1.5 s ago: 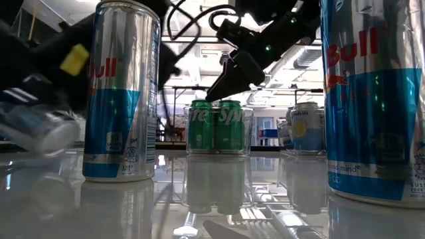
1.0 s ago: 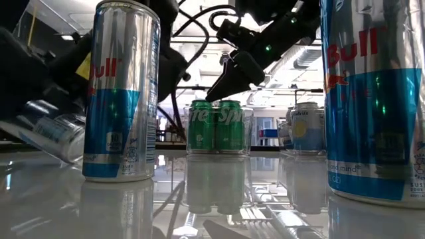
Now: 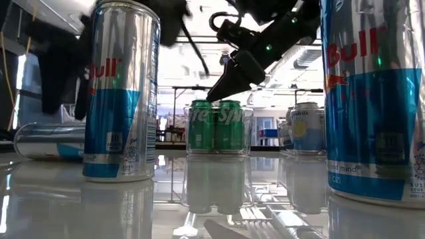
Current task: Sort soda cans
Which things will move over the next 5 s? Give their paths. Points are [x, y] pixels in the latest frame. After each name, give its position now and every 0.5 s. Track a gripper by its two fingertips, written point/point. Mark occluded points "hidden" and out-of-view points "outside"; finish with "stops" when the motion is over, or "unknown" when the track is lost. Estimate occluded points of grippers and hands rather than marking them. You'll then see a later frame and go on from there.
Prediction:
silver and blue Red Bull can: [66, 141] [68, 142] [70, 142] [74, 135] [85, 97] [80, 91] [64, 106] [59, 108] [57, 108] stops
robot's left gripper: [74, 108]/[45, 100] [22, 108]/outside [37, 145]/[5, 143] [61, 152]/[32, 154] [42, 125]/[25, 116] [24, 55]/[15, 39] [32, 75]/[29, 58] [34, 81]/[31, 65] [25, 66]/[19, 47] [34, 35]/[14, 13] [37, 73]/outside
robot's right gripper: [207, 101]/[208, 96] [208, 101]/[209, 97] [205, 98]/[209, 97] [204, 97]/[209, 98] [229, 87]/[233, 88] [227, 67]/[231, 68] [227, 68]/[230, 68] [227, 66]/[229, 67] [226, 66]/[229, 67] [225, 63]/[227, 65] [223, 61]/[227, 66]

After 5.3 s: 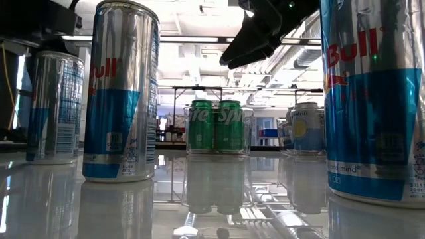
silver and blue Red Bull can: [56, 108] [60, 108] [64, 108] [66, 108] [71, 105] [90, 90] hidden [86, 84] [89, 106] [90, 116] hidden
robot's left gripper: [38, 88]/outside [70, 79]/[15, 72] [80, 76]/[36, 72] [95, 63]/[52, 54] [94, 68]/[62, 58] [101, 57]/[97, 46] [109, 42]/[117, 42] [86, 61]/[95, 64] [87, 84]/[97, 85] [85, 92]/[96, 93] [87, 92]/[98, 92]

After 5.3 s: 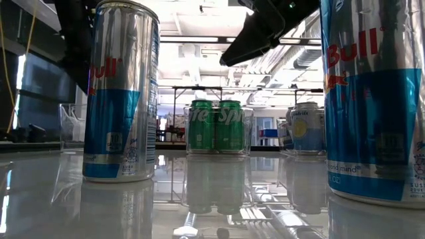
robot's left gripper: [88, 88]/[98, 87] [99, 93]/[109, 92] [100, 93]/[109, 92] [98, 95]/[108, 94] [98, 98]/[105, 98] [80, 97]/[89, 98] [76, 100]/[88, 99] [80, 84]/[92, 81] [79, 55]/[90, 47] [85, 42]/[93, 30] [100, 32]/[110, 23]
robot's right gripper: [222, 59]/[226, 64] [222, 59]/[225, 64] [222, 59]/[225, 64] [222, 58]/[225, 64] [222, 58]/[225, 64] [221, 58]/[226, 64] [221, 58]/[225, 64] [217, 52]/[222, 59] outside/[188, 8] outside [86, 0]/[133, 47]

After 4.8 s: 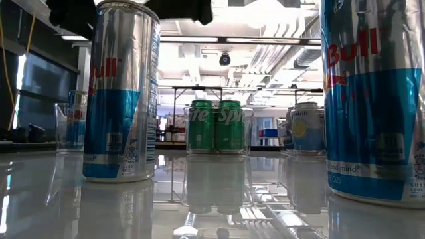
silver and blue Red Bull can: [122, 92] [123, 92] [123, 92] [119, 92] [127, 89] [135, 65] [126, 77] [117, 97] [113, 110] [113, 117] [113, 118]
robot's left gripper: [98, 33]/[106, 24] [101, 31]/[111, 22] [101, 32]/[111, 22] [101, 32]/[111, 22] [100, 28]/[108, 16] [97, 21]/[105, 9] [91, 6]/outside [93, 15]/[101, 4] stops
robot's right gripper: outside/[128, 16] outside/[136, 42] [84, 14]/[141, 55] [98, 30]/[132, 51] [117, 58]/[130, 60] [142, 31]/[148, 37] [127, 50]/[134, 57] [117, 77]/[125, 82] [113, 81]/[122, 86] [112, 95]/[121, 99] [111, 95]/[121, 99]

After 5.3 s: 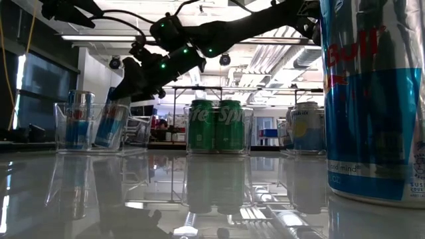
silver and blue Red Bull can: [113, 118] [107, 112] [108, 117] [104, 121] [108, 121] [108, 121] [106, 119] [102, 114] [104, 118] stops
robot's right gripper: [110, 94]/[120, 99] [106, 88]/[116, 93] [103, 86]/[114, 91] [100, 93]/[111, 99] [100, 89]/[112, 95] [101, 95]/[112, 97] [101, 92]/[110, 95] [102, 89]/[111, 94] [99, 91]/[109, 97] [96, 86]/[108, 94] [105, 49]/[119, 57]

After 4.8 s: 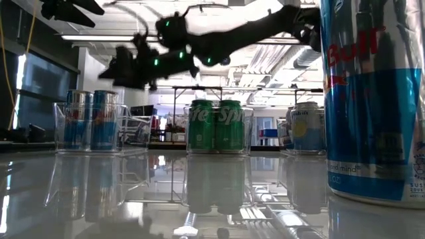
silver and blue Red Bull can: [377, 90] [377, 90] [377, 90] [377, 90] [377, 90] [377, 90] [377, 90] [377, 90] [377, 90] [321, 89] [179, 82]
robot's left gripper: [94, 17]/[102, 6] [98, 17]/[106, 5] outside outside outside outside outside outside outside outside outside
robot's right gripper: [100, 76]/[113, 83] [113, 40]/[126, 42] [175, 33]/[180, 37] outside outside outside outside outside/[320, 4] outside/[328, 38] [312, 13]/[282, 40] outside/[140, 16]

